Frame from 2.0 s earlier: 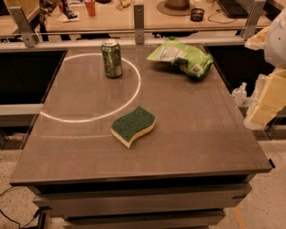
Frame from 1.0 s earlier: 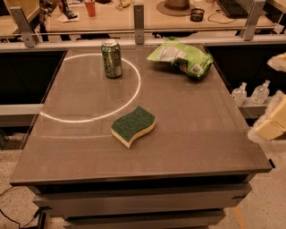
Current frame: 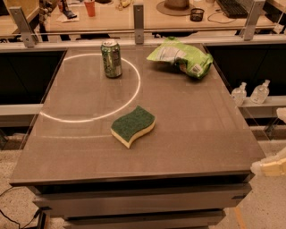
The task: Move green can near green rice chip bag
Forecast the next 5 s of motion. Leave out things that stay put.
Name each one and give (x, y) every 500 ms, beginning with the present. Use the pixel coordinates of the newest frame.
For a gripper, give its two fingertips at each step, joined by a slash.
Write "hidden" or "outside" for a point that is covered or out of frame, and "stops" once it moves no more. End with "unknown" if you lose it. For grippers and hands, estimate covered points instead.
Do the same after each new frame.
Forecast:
robot gripper: (252, 168)/(278, 112) (247, 167)/(264, 116) (241, 161)/(256, 110) (222, 159)/(244, 109) (187, 155)/(226, 110) (163, 150)/(206, 103) (138, 144)/(187, 96) (120, 141)/(170, 90) (111, 137)/(161, 88) (101, 134)/(152, 86) (89, 128)/(145, 82)

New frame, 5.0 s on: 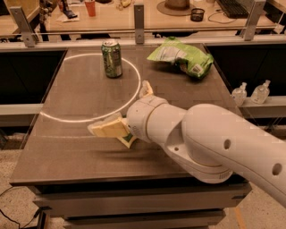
green soda can: (112, 59) (112, 59) (112, 59) (112, 59) (112, 59) (112, 59) (112, 59) (112, 59) (112, 58) (114, 55) (126, 53)
robot gripper: (89, 128)/(145, 82) (89, 108)/(149, 73) (92, 95)/(153, 71) (90, 93)/(146, 68) (89, 88)/(141, 62) (89, 81)/(139, 57) (91, 73)/(141, 53) (91, 66)/(136, 49) (95, 60)/(128, 47) (101, 56)/(124, 45) (113, 53)/(137, 43)

